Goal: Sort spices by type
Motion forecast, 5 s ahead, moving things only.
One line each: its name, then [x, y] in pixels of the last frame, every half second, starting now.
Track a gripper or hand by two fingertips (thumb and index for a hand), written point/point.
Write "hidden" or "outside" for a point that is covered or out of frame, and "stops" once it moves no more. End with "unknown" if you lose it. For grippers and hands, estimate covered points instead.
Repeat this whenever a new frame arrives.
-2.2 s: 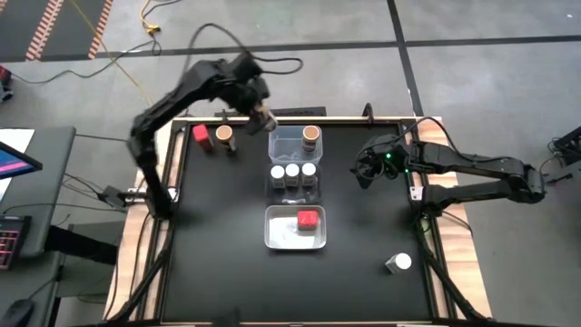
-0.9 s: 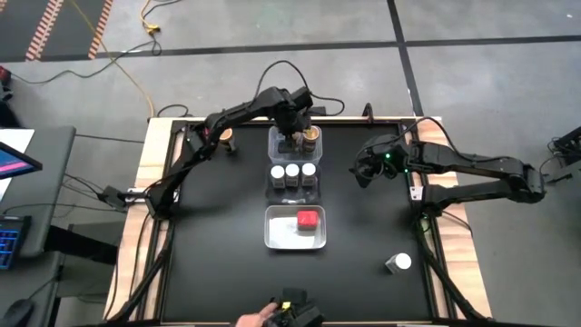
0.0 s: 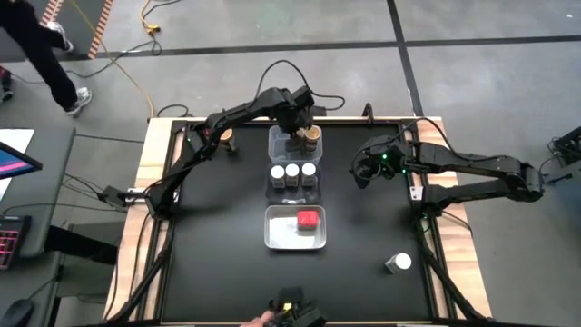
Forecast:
robot's left gripper: [296, 130]/[299, 144] [296, 131]/[299, 144] [295, 132]/[295, 146] [297, 131]/[296, 145] [297, 129]/[297, 146] [293, 124]/[295, 142] [293, 122]/[296, 142] [253, 145]/[262, 164] [236, 155]/[244, 173] [237, 161]/[244, 178] [237, 162]/[243, 180]
robot's right gripper: [348, 171]/[357, 163] [348, 171]/[357, 163] [348, 171]/[357, 163] [348, 171]/[358, 164] [348, 171]/[358, 164] [348, 171]/[357, 164] [347, 171]/[357, 165] [347, 179]/[354, 170] [368, 196]/[377, 184] [395, 244]/[406, 232] [398, 259]/[409, 247]

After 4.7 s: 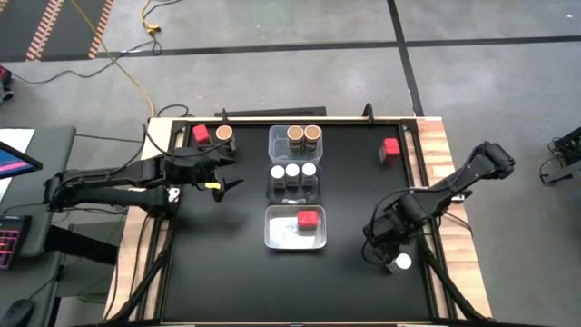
white-lidded spice jar: [399, 263] [402, 263] [404, 264] [404, 264] [406, 262] [369, 224] [306, 188] [306, 183] [311, 186] stops
robot's right gripper: [394, 254]/[405, 243] [394, 263]/[405, 252] [402, 269]/[413, 257] [403, 275]/[413, 263] [402, 271]/[411, 262] [384, 231]/[392, 220] [318, 191]/[324, 179] [303, 192]/[305, 180] [311, 193]/[312, 181] stops

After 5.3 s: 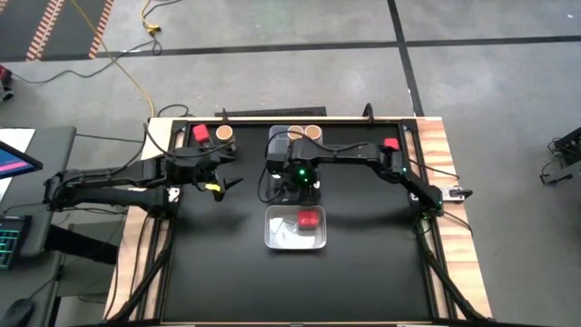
robot's left gripper: [237, 160]/[243, 179] [237, 160]/[243, 179] [237, 160]/[243, 179] [237, 160]/[243, 179] [236, 161]/[243, 179] [236, 161]/[243, 179] [236, 161]/[243, 179] [226, 140]/[239, 151] [232, 123]/[242, 136] [236, 102]/[243, 121] [242, 112]/[240, 131]
robot's right gripper: [313, 194]/[314, 181] [310, 194]/[311, 181] [309, 194]/[309, 181] [308, 195]/[309, 179] [301, 190]/[302, 172] [302, 175]/[307, 156] [324, 191]/[332, 174] [359, 179]/[370, 166] [366, 168]/[378, 156] [366, 167]/[378, 156] [368, 161]/[381, 152]

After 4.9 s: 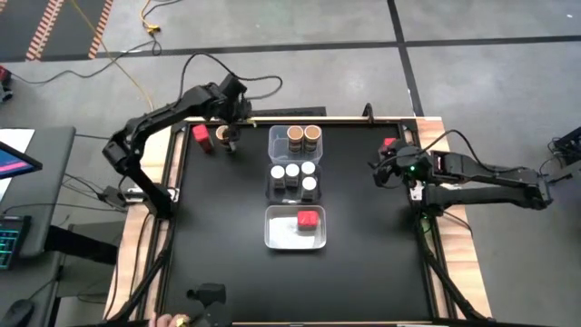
brown-lidded spice jar: [226, 139] [226, 139] [226, 139] [226, 139] [226, 140] [227, 138] [229, 132] [232, 127] [244, 128] [259, 131] [273, 134]
human hand: [184, 325]/[185, 316] [188, 324]/[195, 306] [185, 322]/[192, 302] [180, 316]/[189, 300] [176, 311]/[186, 300] [175, 310]/[184, 300] outside outside outside outside outside
robot's left gripper: [240, 109]/[241, 128] [241, 114]/[239, 133] [236, 121]/[231, 139] [234, 129]/[229, 145] [228, 131]/[221, 147] [230, 133]/[223, 148] [227, 136]/[222, 148] [228, 125]/[228, 139] [254, 103]/[257, 118] [267, 118]/[269, 132] [271, 124]/[273, 137]

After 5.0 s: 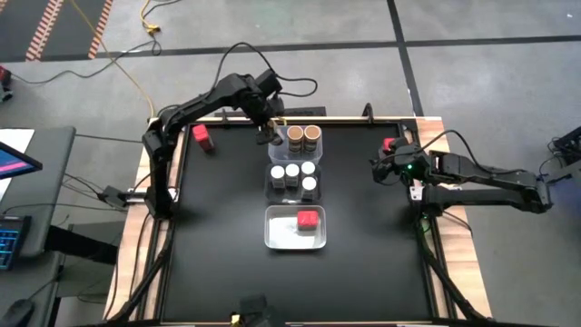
robot's left gripper: [271, 124]/[273, 137] [277, 130]/[278, 143] [276, 135]/[277, 148] [277, 132]/[279, 146] [278, 132]/[280, 146] [278, 132]/[281, 148] [275, 125]/[280, 141] [268, 120]/[275, 136] [230, 142]/[240, 156] [224, 148]/[234, 160] [224, 147]/[234, 160]
robot's right gripper: [369, 159]/[383, 151] [369, 159]/[383, 151] [369, 159]/[383, 151] [369, 159]/[383, 152] [369, 159]/[383, 152] [369, 159]/[383, 152] [369, 159]/[383, 151] [369, 159]/[383, 152] [359, 143]/[374, 135] [377, 134]/[395, 131] [381, 144]/[399, 142]

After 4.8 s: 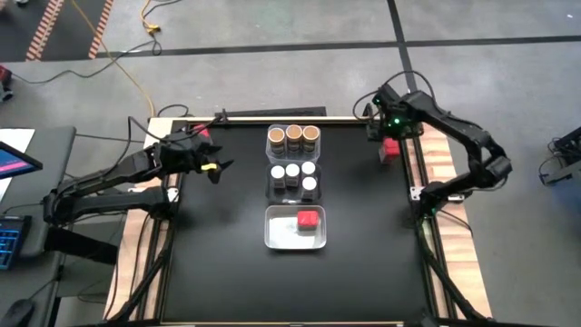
red-lidded spice tin: [389, 152] [389, 152] [388, 152] [385, 152] [381, 152] [379, 152] [378, 151] [372, 152] [363, 153] stops
robot's right gripper: [381, 140]/[398, 138] [383, 149]/[401, 146] [381, 155]/[399, 152] [380, 149]/[394, 148] [380, 146]/[380, 146] [363, 141]/[376, 139] [372, 148]/[389, 146] [371, 152]/[383, 150] [357, 145]/[369, 144] [355, 140]/[366, 139] [354, 138]/[373, 136]

